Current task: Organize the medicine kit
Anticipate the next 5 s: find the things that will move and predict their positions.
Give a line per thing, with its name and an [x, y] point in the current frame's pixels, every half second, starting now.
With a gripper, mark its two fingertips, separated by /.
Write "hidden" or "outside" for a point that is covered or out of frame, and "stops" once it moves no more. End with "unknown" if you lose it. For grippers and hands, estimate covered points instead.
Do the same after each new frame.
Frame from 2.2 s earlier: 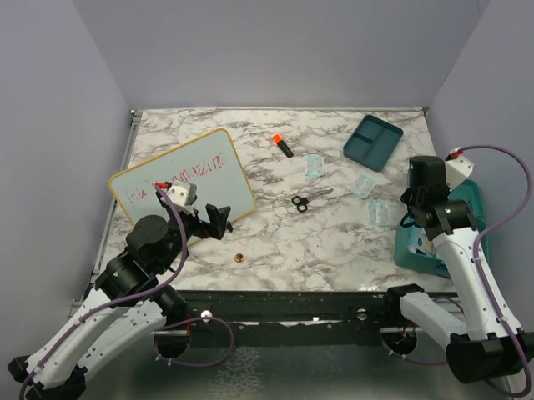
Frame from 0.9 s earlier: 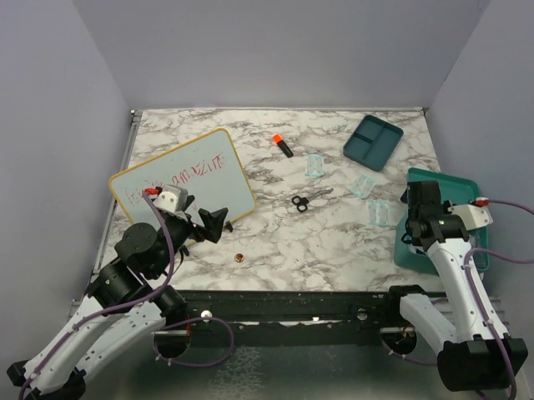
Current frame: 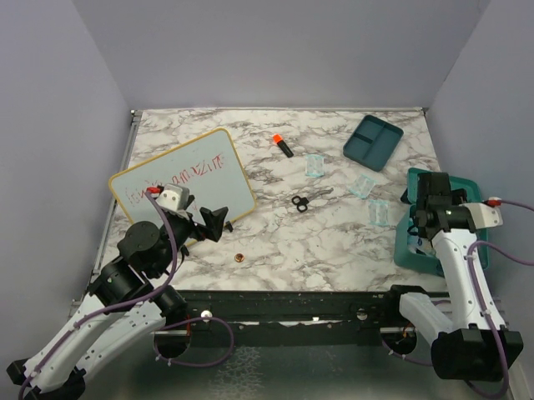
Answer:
robot's left gripper: [196, 196]/[227, 207] [203, 197]/[234, 208] [220, 188]/[250, 198] [231, 180]/[261, 193] [226, 181]/[256, 195] [216, 185]/[247, 196] [214, 186]/[245, 197] stops
robot's right gripper: [442, 208]/[447, 235] [426, 170]/[450, 195] [379, 173]/[404, 185] [364, 189]/[383, 197] [361, 194]/[378, 201] [359, 196]/[376, 202] [368, 195]/[377, 197] [369, 198]/[376, 199] [367, 200]/[372, 201] [365, 204]/[365, 204] [350, 205]/[353, 206]

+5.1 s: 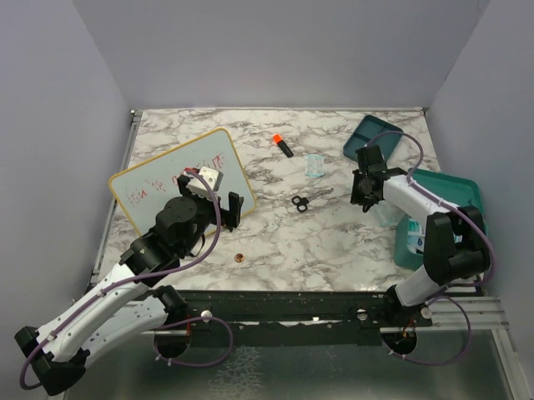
clear blue-edged packet: [383, 213] [383, 213] [383, 213] [378, 214] [348, 220] [329, 220] [316, 218] [305, 216] stops
robot's left gripper: [211, 186]/[242, 197] [210, 185]/[242, 197] [210, 185]/[242, 197] [210, 185]/[242, 197] [210, 186]/[242, 197] [218, 188]/[248, 200] [266, 195]/[285, 200] [278, 196]/[294, 200] [290, 205]/[291, 206] [298, 207]/[298, 207] [295, 209]/[295, 209]
robot's right gripper: [354, 202]/[359, 203] [363, 201]/[372, 201] [368, 202]/[373, 203] [368, 204]/[368, 204] [335, 210]/[335, 210] [315, 206]/[315, 206] [311, 196]/[311, 196] [308, 202]/[314, 204] [318, 216]/[329, 222] [314, 215]/[323, 221] [312, 212]/[320, 218]

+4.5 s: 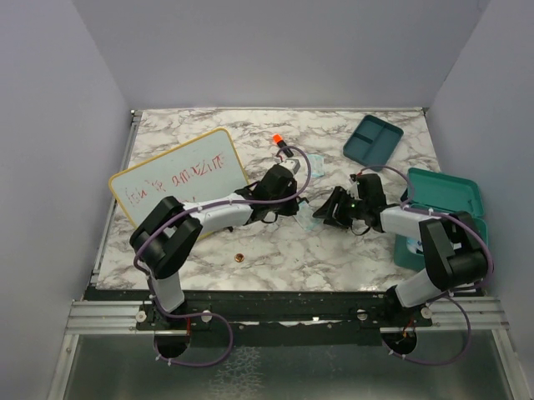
clear blue-edged packet: [305, 217] [305, 217] [304, 216] [304, 216] [309, 212] [322, 187] [335, 154] hidden hidden hidden [357, 148]
robot's left gripper: [298, 207]/[298, 207] [295, 209]/[295, 209] [294, 214]/[294, 214] [295, 214]/[295, 214] [295, 205]/[300, 205] [276, 167]/[302, 176] [222, 184]/[252, 196] [210, 188]/[241, 198] [208, 187]/[239, 197] [206, 188]/[238, 198] [202, 187]/[234, 196]
robot's right gripper: [314, 215]/[323, 221] [312, 212]/[320, 218] [311, 215]/[317, 219] [310, 218]/[313, 219] [316, 218]/[316, 218] [328, 200]/[328, 200] [341, 154]/[341, 154] [350, 141]/[350, 141] [361, 142]/[361, 142] [357, 146]/[357, 147] [357, 143]/[360, 149]

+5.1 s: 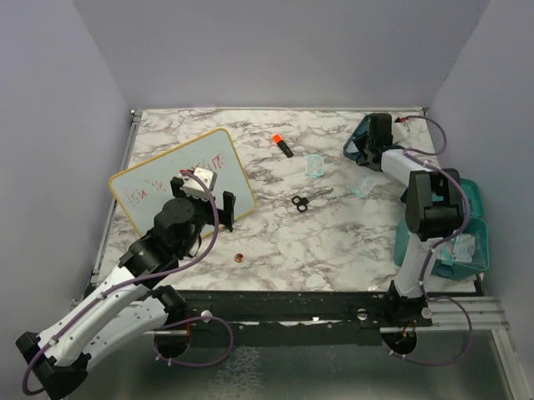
clear blue-edged packet: [362, 186] [362, 186] [362, 186] [362, 186] [362, 186] [362, 186] [362, 185] [364, 184] [365, 177] [365, 164] [361, 150]
robot's right gripper: [357, 140]/[362, 147] [352, 157]/[359, 164] [363, 181]/[368, 190] [368, 193]/[372, 201] [367, 195]/[370, 203] [366, 194]/[369, 201] [365, 196]/[366, 198] [367, 196]/[367, 196] [375, 181]/[375, 181] [373, 165]/[373, 165] [369, 145]/[369, 145]

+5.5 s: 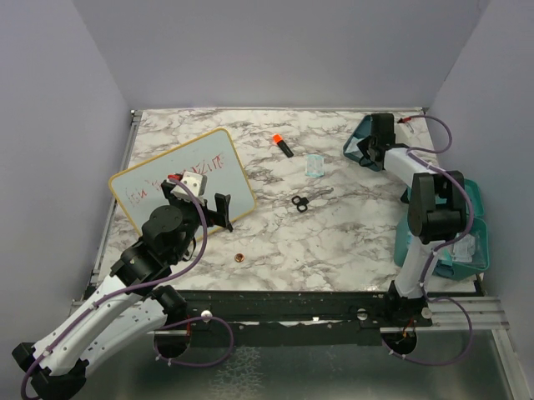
robot's right gripper: [363, 147]/[363, 147] [363, 152]/[363, 152] [365, 150]/[365, 151] [363, 141]/[367, 144] [349, 145]/[353, 149] [324, 166]/[328, 170] [321, 171]/[326, 176] [320, 172]/[324, 177] [320, 172]/[323, 174] [322, 173]/[322, 173] [324, 166]/[324, 166]

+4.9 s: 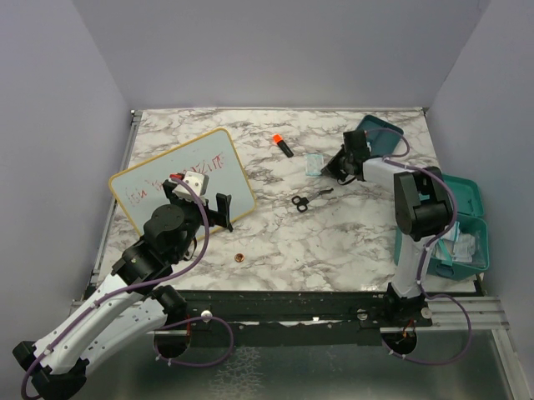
clear blue-edged packet: [315, 164] [333, 153] [353, 140] [363, 137] [362, 141] [361, 143] [359, 146] [359, 148] [359, 148] [359, 148] hidden
robot's right gripper: [323, 171]/[323, 171] [326, 157]/[326, 157] [347, 141]/[347, 141] [365, 138]/[365, 138] [362, 147]/[362, 147] [364, 153]/[364, 153] [363, 155]/[363, 155] [364, 148]/[367, 152] [352, 156]/[359, 164] [329, 186]/[336, 193] [323, 188]/[328, 194]

